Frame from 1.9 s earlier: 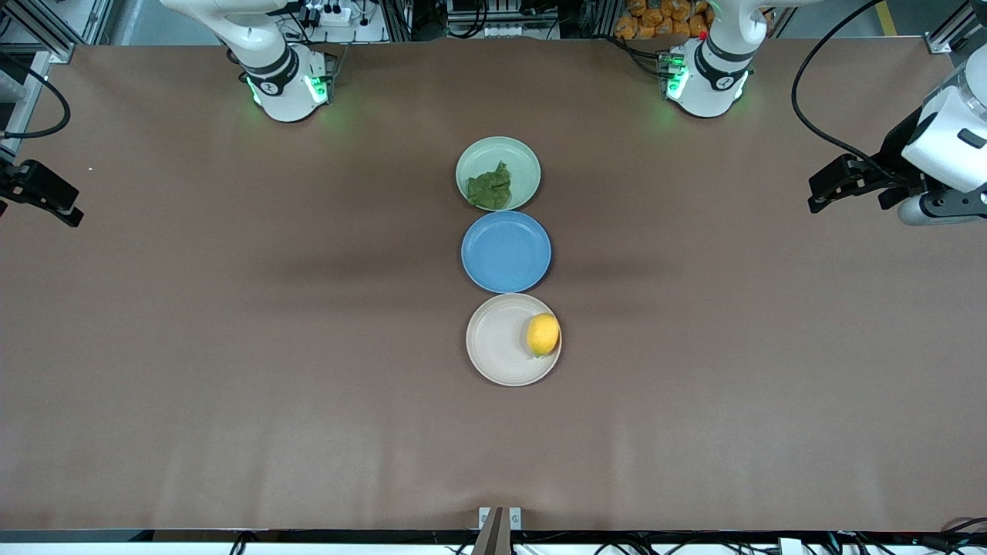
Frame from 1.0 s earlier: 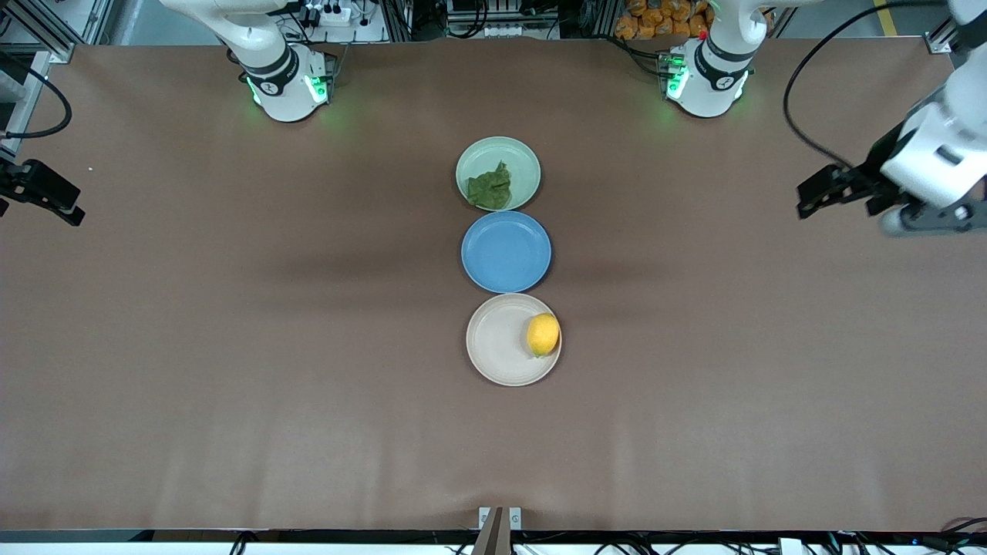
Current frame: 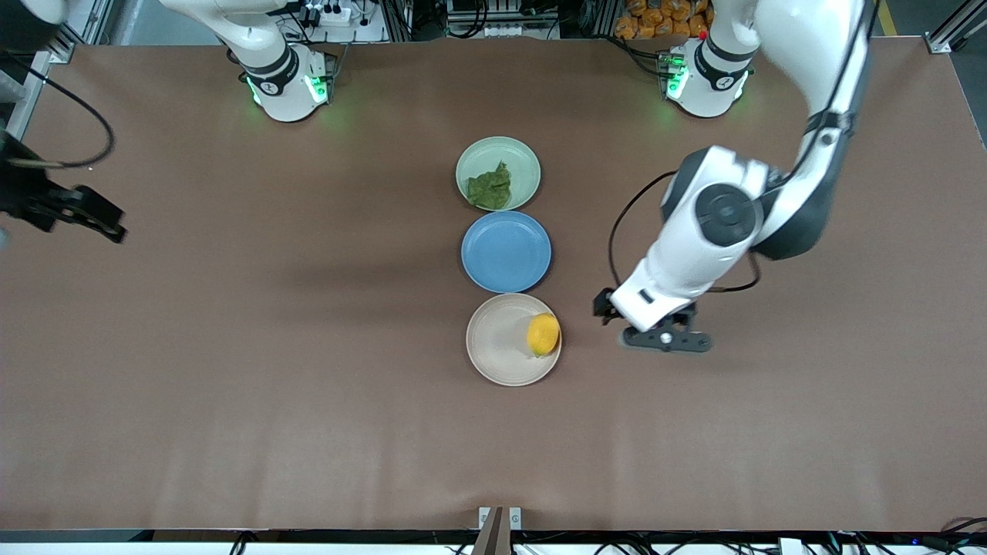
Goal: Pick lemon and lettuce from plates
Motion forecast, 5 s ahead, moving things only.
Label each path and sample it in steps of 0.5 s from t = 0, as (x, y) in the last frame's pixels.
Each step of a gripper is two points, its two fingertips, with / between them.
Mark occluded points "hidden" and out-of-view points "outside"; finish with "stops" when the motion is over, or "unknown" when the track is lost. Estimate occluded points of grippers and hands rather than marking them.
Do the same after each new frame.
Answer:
yellow lemon: (543, 335) (543, 335) (543, 335) (543, 335) hidden hidden hidden (556, 346) (557, 347) (606, 348) (722, 332)
robot's left gripper: (607, 320)/(657, 324) (551, 336)/(595, 334) (532, 336)/(573, 334) (526, 338)/(567, 336) (523, 336)/(564, 335) (524, 335)/(561, 334) (528, 337)/(556, 337) (541, 346)/(570, 346) (540, 348)/(570, 347) (590, 349)/(624, 345) (710, 325)/(750, 327)
robot's right gripper: (53, 226)/(118, 236) (165, 243)/(220, 255) (296, 246)/(342, 260) (370, 222)/(411, 239) (421, 201)/(459, 218) (448, 194)/(483, 211) (460, 189)/(493, 205) (467, 183)/(500, 198) (468, 186)/(498, 200) (483, 195)/(487, 198) (487, 197)/(487, 198)

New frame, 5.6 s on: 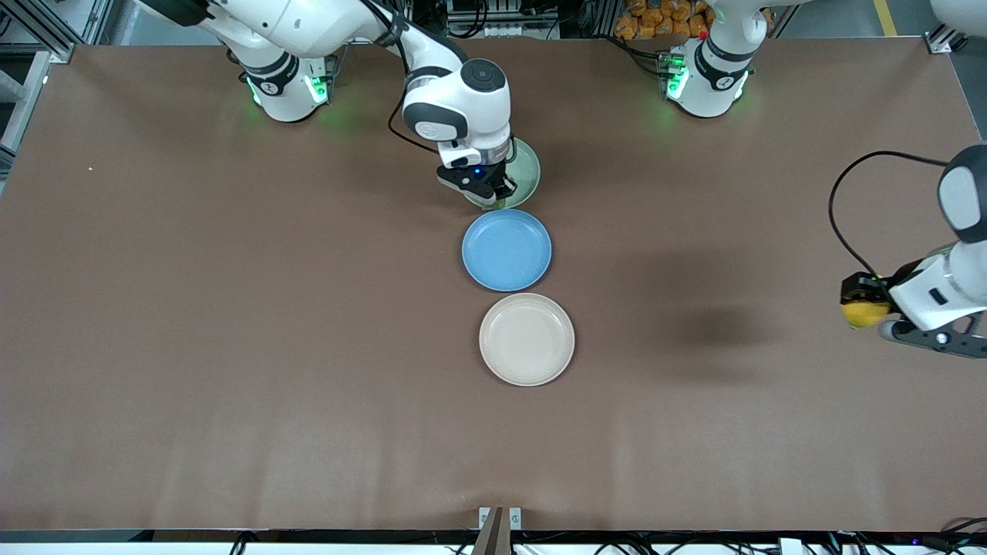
yellow lemon: (865, 311) (804, 312) (734, 324) stops
green lettuce leaf: (489, 187) hidden (425, 188) (352, 221) (278, 250) (223, 262) (208, 271) (210, 286) (234, 298) (242, 302) (242, 310)
robot's left gripper: (844, 300)/(883, 308) (788, 314)/(818, 316) (718, 330)/(747, 325) (720, 332)/(749, 328) (737, 351)/(780, 344) (827, 358)/(880, 348) (866, 324)/(928, 313) (883, 304)/(949, 293) (894, 279)/(964, 270) (903, 270)/(974, 260) (908, 261)/(981, 251)
robot's right gripper: (488, 202)/(489, 202) (461, 190)/(462, 190) (416, 196)/(417, 196) (349, 235)/(350, 236) (265, 264)/(267, 264) (204, 273)/(205, 273) (194, 283)/(195, 283) (199, 297)/(200, 297) (225, 311)/(226, 311) (236, 314)/(237, 314) (217, 316)/(244, 317)

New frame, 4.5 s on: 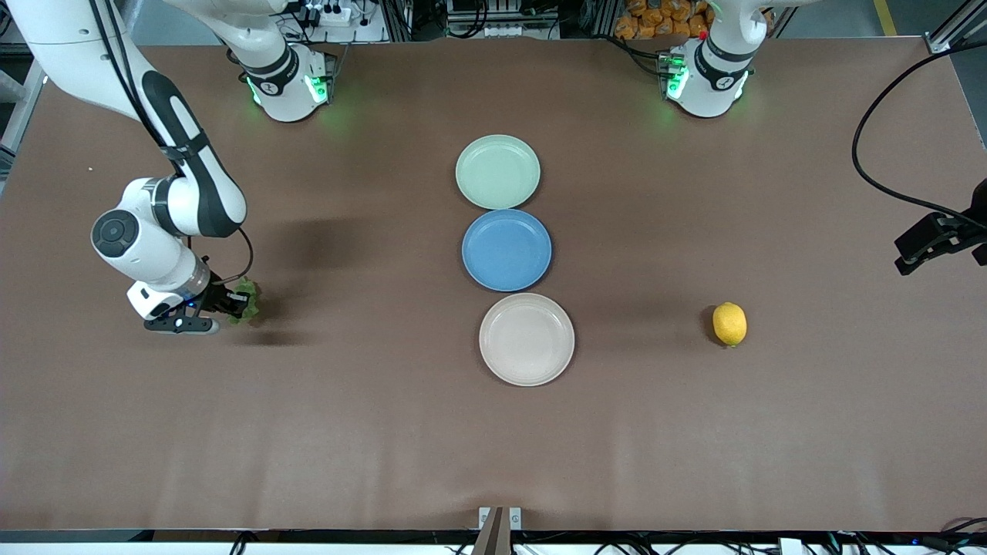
robot's left gripper: (903, 270)/(975, 260) (908, 261)/(981, 251) (908, 259)/(981, 249) (908, 259)/(980, 249) (904, 256)/(976, 246) (901, 254)/(973, 245) (894, 253)/(965, 244) (876, 248)/(943, 241) (867, 245)/(933, 239) (858, 241)/(924, 236) (854, 234)/(920, 230)
robot's right gripper: (236, 314)/(237, 314) (216, 316)/(244, 317) (178, 299)/(222, 301) (157, 291)/(204, 293) (114, 278)/(166, 281) (62, 251)/(123, 255) (11, 233)/(77, 239) outside/(58, 216) outside/(67, 229) (9, 226)/(78, 231) (7, 226)/(77, 231)

